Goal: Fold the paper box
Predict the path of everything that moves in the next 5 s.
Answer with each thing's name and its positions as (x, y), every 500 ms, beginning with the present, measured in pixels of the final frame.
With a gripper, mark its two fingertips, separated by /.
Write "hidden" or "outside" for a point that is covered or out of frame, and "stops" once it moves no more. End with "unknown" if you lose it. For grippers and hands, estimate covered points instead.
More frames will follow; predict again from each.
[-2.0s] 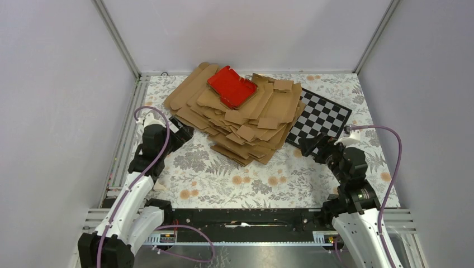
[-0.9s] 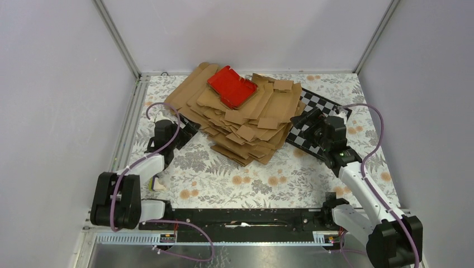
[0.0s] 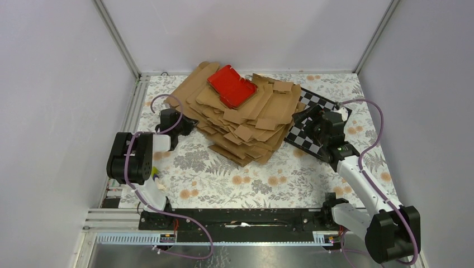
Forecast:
red paper box: (232, 86) (199, 91) (194, 95) (194, 95) (192, 93) (182, 83) stops
stack of brown cardboard blanks: (236, 113) (207, 119) (204, 120) (204, 120) (203, 117) (196, 103) (193, 97) stops
single brown cardboard blank: (221, 99) (188, 106) (185, 109) (185, 109) (184, 107) (178, 99) stops
robot's left gripper: (196, 121)/(196, 121) (168, 130)/(169, 130) (161, 146)/(168, 128) (176, 154)/(184, 138) (192, 163)/(200, 148) (206, 147)/(212, 135) (215, 137)/(221, 125) (182, 123)/(192, 108) (159, 94)/(166, 79) (157, 91)/(162, 79) (161, 89)/(162, 86)
robot's right gripper: (294, 115)/(307, 127) (286, 121)/(299, 132) (259, 127)/(270, 136) (249, 134)/(258, 142) (245, 139)/(250, 144) (238, 109)/(243, 113) (249, 101)/(262, 109) (249, 125)/(265, 129) (278, 129)/(294, 137) (276, 118)/(291, 125) (275, 118)/(290, 125)

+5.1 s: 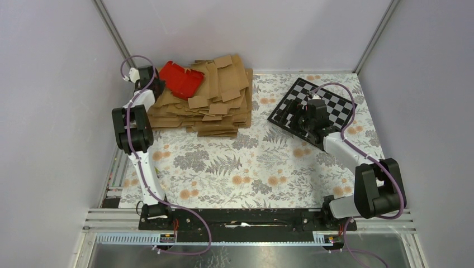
red paper box: (181, 79) (200, 74) (221, 85) (244, 126) (258, 141) (265, 148) (269, 149) (290, 142) stops
single brown cardboard blank: (177, 96) (203, 100) (228, 118) (235, 155) (232, 161) (232, 161) (232, 161) (236, 158) (236, 156) stops
robot's left gripper: (162, 85)/(162, 85) (170, 64)/(170, 64) (205, 85)/(205, 85) (218, 120)/(218, 120) (238, 127)/(238, 127) (247, 131)/(247, 131) (234, 134)/(246, 134) (207, 159)/(223, 158) (212, 160)/(216, 160) (219, 158)/(219, 158) (209, 162)/(224, 162)
robot's right gripper: (275, 118)/(290, 125) (276, 116)/(291, 122) (278, 127)/(291, 131) (279, 143)/(291, 147) (274, 144)/(283, 145) (278, 140)/(286, 141) (289, 139)/(289, 139) (311, 139)/(311, 139) stops

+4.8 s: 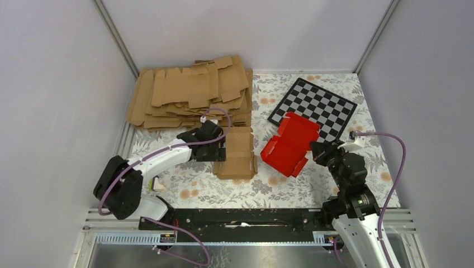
red paper box: (290, 144) (290, 144) (291, 144) (295, 142) (295, 139) (277, 146) (257, 157) (253, 162) (251, 159) (247, 160) (246, 154)
single brown cardboard blank: (236, 153) (233, 154) (237, 151) (252, 134) (237, 85) (202, 88) stops
robot's left gripper: (209, 159)/(223, 159) (212, 164)/(215, 164) (215, 159)/(215, 159) (233, 139)/(233, 139) (208, 85)/(208, 85) (189, 102)/(204, 90) (221, 136)/(234, 135) (240, 145)/(247, 145) (246, 147)/(247, 147) (237, 154)/(237, 153) (232, 139)/(232, 139)
robot's right gripper: (312, 142)/(312, 142) (312, 142)/(312, 142) (311, 142)/(311, 142) (317, 140)/(317, 140) (320, 138)/(320, 138) (293, 139)/(293, 139) (272, 143)/(272, 143) (265, 145)/(265, 145) (262, 143)/(272, 141) (272, 153)/(286, 157) (269, 150)/(280, 157)

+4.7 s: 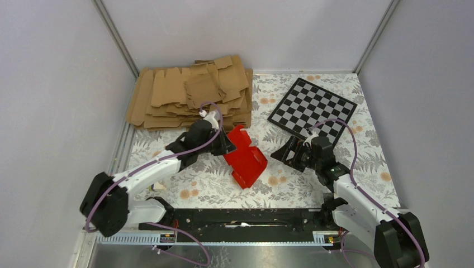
red paper box: (244, 157) (248, 151) (251, 145) (252, 147) (253, 152) (254, 157) (255, 160) (255, 161) (255, 163) (255, 159) (253, 153)
robot's left gripper: (235, 147)/(236, 147) (233, 137)/(233, 137) (237, 134)/(238, 133) (233, 141)/(242, 140) (237, 147)/(239, 147) (243, 156)/(244, 156) (244, 158)/(245, 158) (243, 158)/(244, 158) (245, 162)/(246, 163) (246, 158)/(247, 158) (240, 149)/(240, 149)
robot's right gripper: (271, 155)/(284, 161) (268, 147)/(277, 153) (271, 149)/(271, 149) (274, 148)/(274, 148) (274, 151)/(274, 151) (271, 155)/(272, 155) (266, 157)/(275, 160) (271, 161)/(273, 162) (270, 163)/(272, 164) (262, 158)/(272, 161) (260, 146)/(273, 146)

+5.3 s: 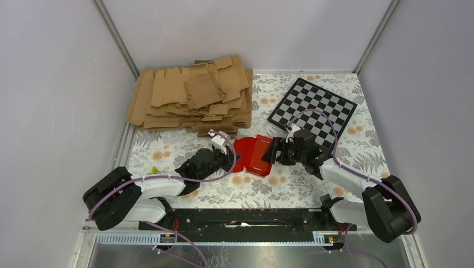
red paper box: (252, 155) (255, 156) (256, 156) (258, 151) (259, 145) (260, 145) (260, 146) (256, 152) stops
robot's left gripper: (240, 154)/(240, 155) (243, 156)/(243, 156) (243, 155)/(243, 156) (240, 150)/(249, 157) (228, 135)/(245, 143) (224, 139)/(243, 147) (224, 131)/(241, 136) (243, 131)/(250, 135) (247, 141)/(248, 142) (246, 145)/(246, 145) (245, 148)/(245, 148)
robot's right gripper: (262, 158)/(275, 159) (264, 161)/(277, 162) (269, 154)/(279, 154) (278, 151)/(278, 151) (281, 144)/(281, 144) (282, 142)/(282, 142) (281, 147)/(281, 147) (277, 152)/(277, 152) (276, 149)/(276, 149) (268, 150)/(281, 144) (268, 155)/(283, 149)

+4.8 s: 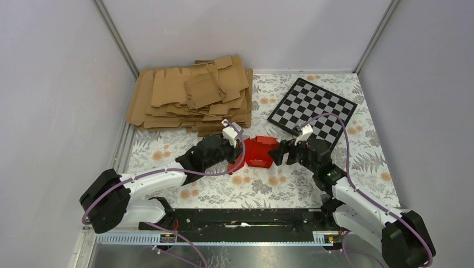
robot's right gripper: (268, 152)/(283, 146) (271, 152)/(287, 150) (271, 159)/(286, 156) (267, 157)/(277, 155) (262, 159)/(271, 157) (269, 156)/(275, 156) (271, 161)/(276, 161) (265, 158)/(270, 159) (254, 153)/(265, 153) (255, 160)/(269, 159) (264, 157)/(278, 154)

